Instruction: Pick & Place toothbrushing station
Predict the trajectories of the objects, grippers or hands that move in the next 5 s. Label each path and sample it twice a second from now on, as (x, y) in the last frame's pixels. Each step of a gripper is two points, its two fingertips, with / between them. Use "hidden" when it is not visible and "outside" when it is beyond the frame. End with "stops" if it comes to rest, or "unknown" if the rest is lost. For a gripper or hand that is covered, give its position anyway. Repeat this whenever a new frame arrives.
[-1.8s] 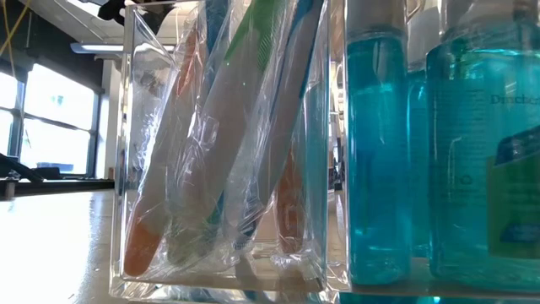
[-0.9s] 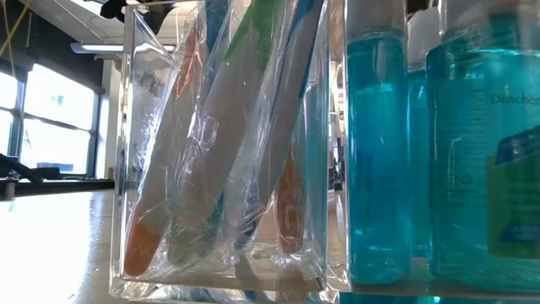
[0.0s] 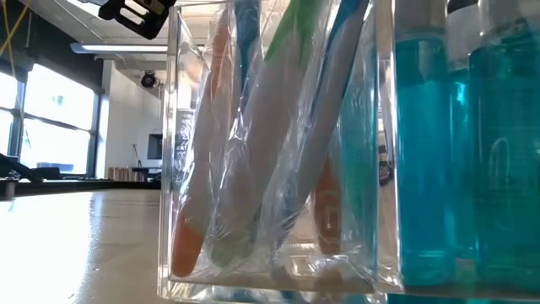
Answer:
clear organizer with toothbrushes and mouthwash: (361, 149) (370, 149) (360, 152) (351, 153) (343, 155) (341, 155) (341, 155) (341, 155) (342, 153) stops

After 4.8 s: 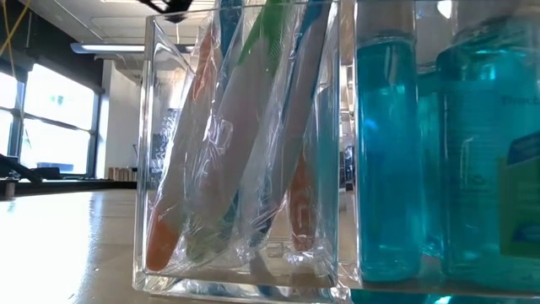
black robot gripper: outside outside (224, 89)/(253, 80) (224, 90)/(253, 82) (224, 93)/(253, 84) (219, 101)/(249, 93) (216, 115)/(246, 106) (213, 128)/(243, 120) (211, 140)/(240, 131) (209, 143)/(239, 134) (208, 146)/(237, 137)

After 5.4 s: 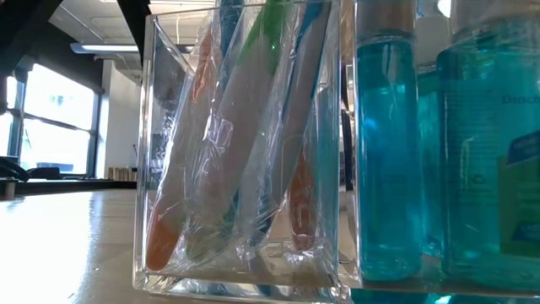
black robot gripper: (207, 148)/(236, 139) (207, 148)/(236, 139) (207, 148)/(236, 139) (207, 148)/(236, 139) (207, 148)/(236, 139) (207, 144)/(236, 135) (211, 101)/(240, 89) (218, 62)/(239, 51) (228, 46)/(245, 35) (240, 46)/(257, 35) (242, 46)/(259, 35)

